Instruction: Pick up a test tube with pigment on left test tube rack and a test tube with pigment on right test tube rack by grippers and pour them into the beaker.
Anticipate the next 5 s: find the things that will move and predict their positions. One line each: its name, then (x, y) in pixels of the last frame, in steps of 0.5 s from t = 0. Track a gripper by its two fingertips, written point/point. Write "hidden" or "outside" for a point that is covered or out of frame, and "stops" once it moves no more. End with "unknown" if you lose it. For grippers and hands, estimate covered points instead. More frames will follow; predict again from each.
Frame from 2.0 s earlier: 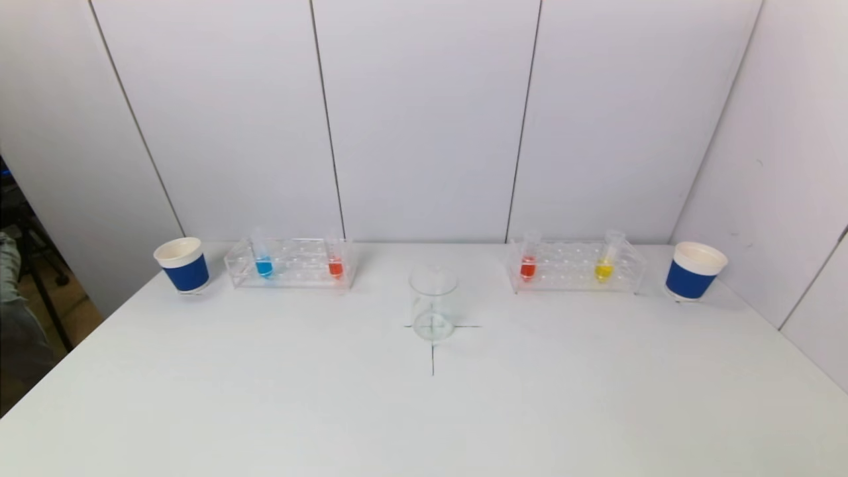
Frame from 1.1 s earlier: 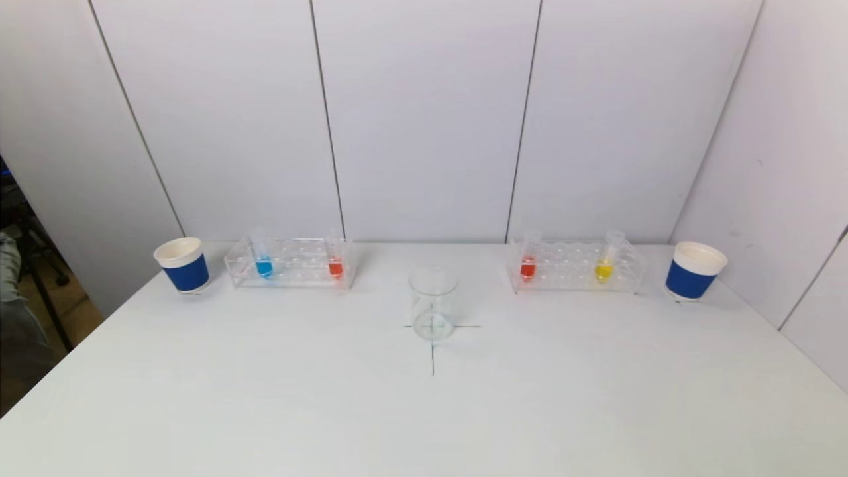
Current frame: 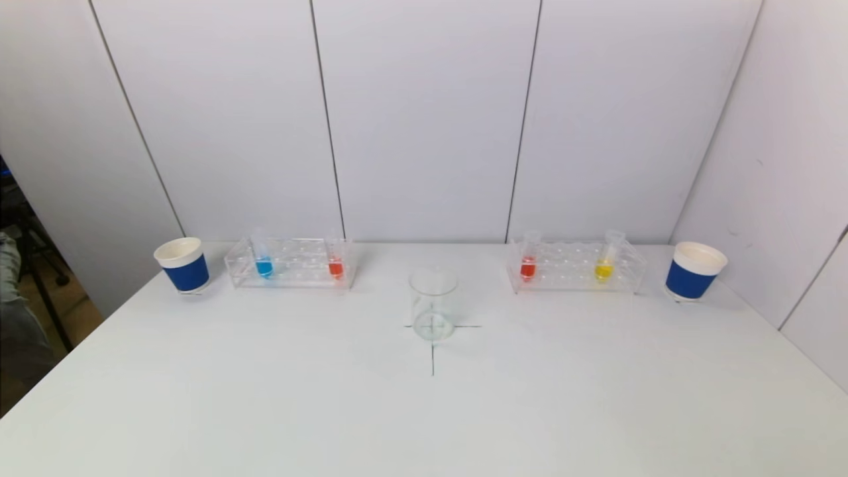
robot's left gripper: outside outside/(62, 249) (108, 214)/(187, 213) (175, 224)/(237, 225) (202, 232)/(255, 233) (217, 236)/(266, 237) (224, 237)/(271, 237) (225, 236)/(272, 237) (227, 233)/(273, 235) stops

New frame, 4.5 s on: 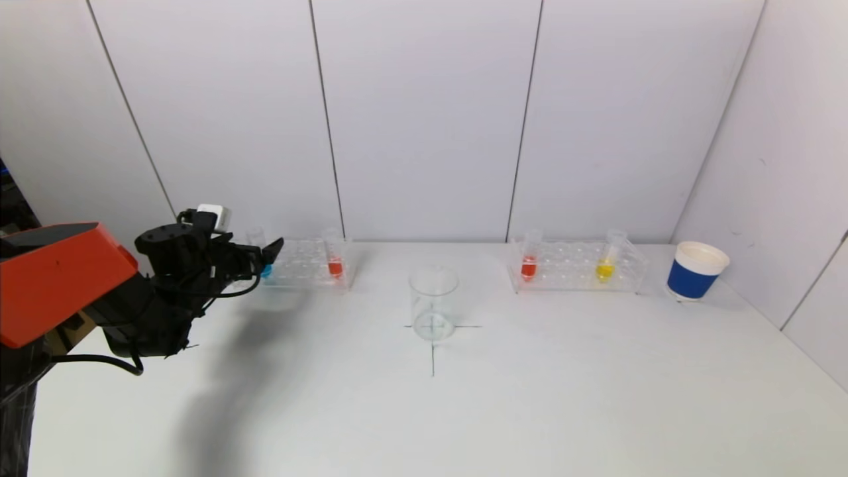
test tube with blue pigment: (261, 254) (261, 254) (261, 254) (261, 254) (261, 254) (260, 254) (259, 252) (258, 246) (259, 222) (260, 198) (266, 165)
robot's left gripper: (229, 231)/(276, 234) (232, 231)/(278, 234) (232, 231)/(278, 234) (232, 230)/(278, 234) (242, 231)/(266, 233) (249, 231)/(259, 232) (249, 231)/(259, 232) (246, 224)/(256, 225) (247, 207)/(258, 208) (247, 179)/(258, 180) (255, 134)/(267, 135)

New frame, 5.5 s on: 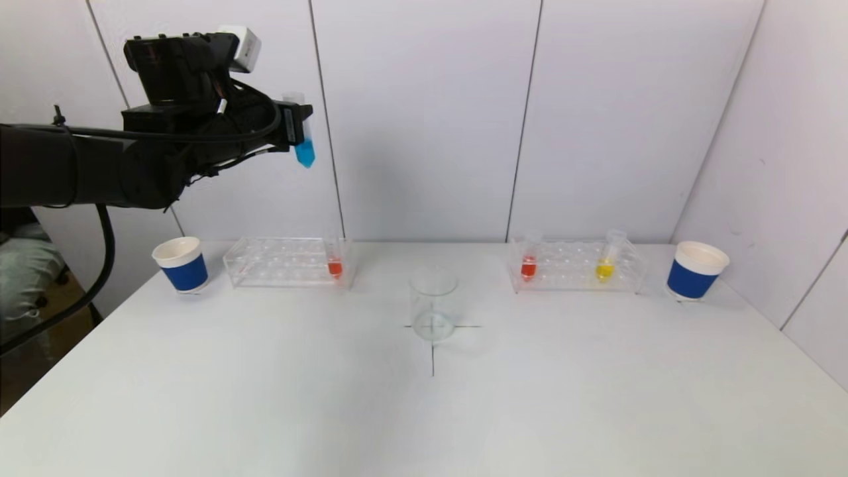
test tube with blue pigment: (301, 130) (343, 127) (383, 146) (401, 157) (406, 183) (412, 203) (411, 206) (415, 210) (419, 214) (421, 220) (420, 228)
robot's left gripper: (289, 96)/(301, 97) (337, 91)/(349, 93) (384, 110)/(394, 115) (406, 126)/(414, 134) (416, 159)/(421, 170) (423, 182)/(425, 194) (422, 192)/(423, 205) (424, 185)/(426, 198) (432, 196)/(433, 210) (433, 208)/(434, 222) (433, 218)/(433, 231)

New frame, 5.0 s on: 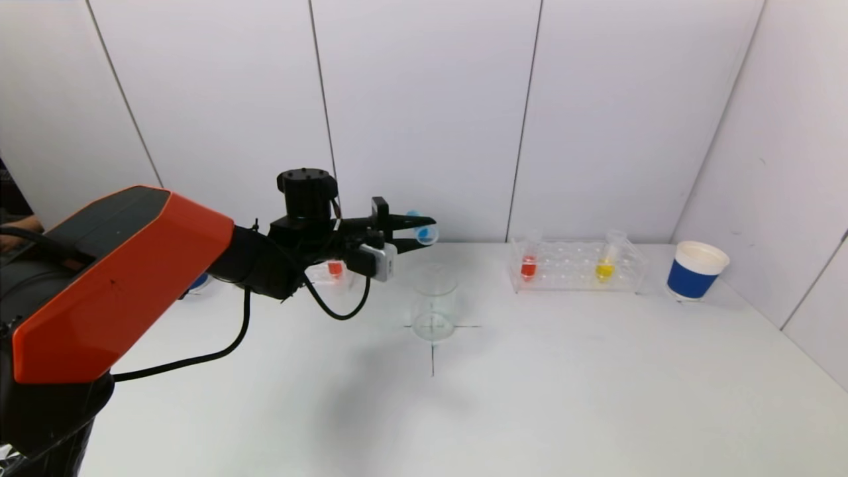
test tube with blue pigment: (420, 228) (419, 230) (419, 231) (421, 233) (422, 232) (422, 228) (422, 224) (423, 223) (420, 217) (408, 189) (368, 133)
robot's left gripper: (433, 218)/(433, 231) (431, 223)/(430, 235) (430, 226)/(429, 238) (432, 225)/(430, 236) (433, 225)/(431, 236) (433, 221)/(431, 232) (434, 218)/(432, 228) (434, 217)/(432, 227) (431, 211)/(430, 223) (419, 173)/(421, 186) (372, 100)/(382, 112)

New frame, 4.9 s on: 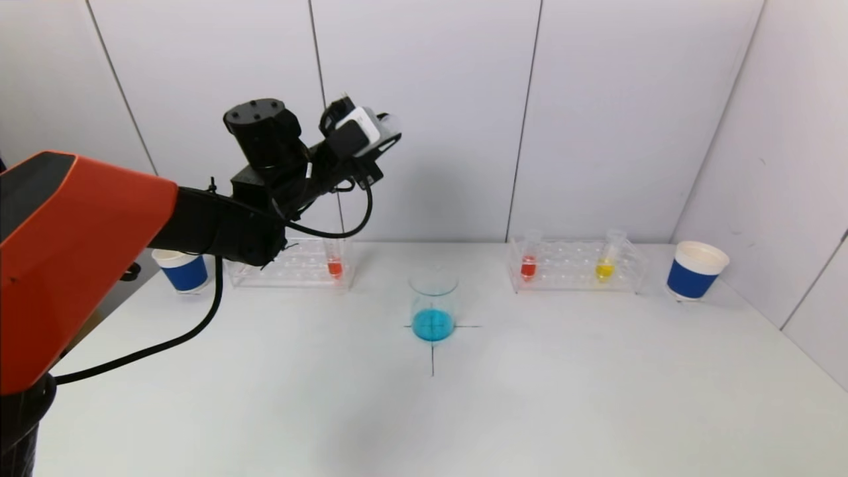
test tube with blue pigment: (379, 138) (297, 104) (234, 94) (172, 91) (127, 105) (116, 128) (128, 156) (135, 176) (142, 197) (153, 215) (164, 229)
robot's left gripper: (384, 111)/(393, 123) (290, 62)/(305, 69) (200, 41)/(218, 45) (144, 53)/(162, 55) (94, 66)/(112, 67) (101, 100)/(118, 100) (112, 129)/(128, 128) (118, 149)/(134, 148) (125, 168)/(140, 166) (138, 188)/(152, 186) (149, 204)/(162, 202)

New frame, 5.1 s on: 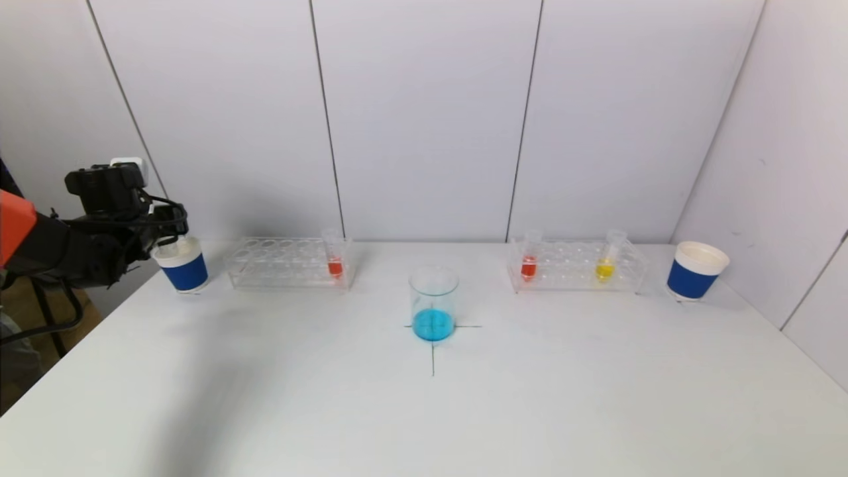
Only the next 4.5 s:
test tube with blue pigment: (167, 232) (171, 239) (173, 242) (175, 244) (176, 245) (180, 250) (184, 255) stops
robot's left gripper: (150, 208)/(164, 206) (154, 214)/(167, 213) (157, 220)/(170, 218) (157, 222)/(170, 220) (154, 226)/(173, 223) (136, 228)/(190, 221) (126, 217)/(185, 209) (92, 170)/(161, 163) (54, 132)/(143, 126) outside/(77, 191)

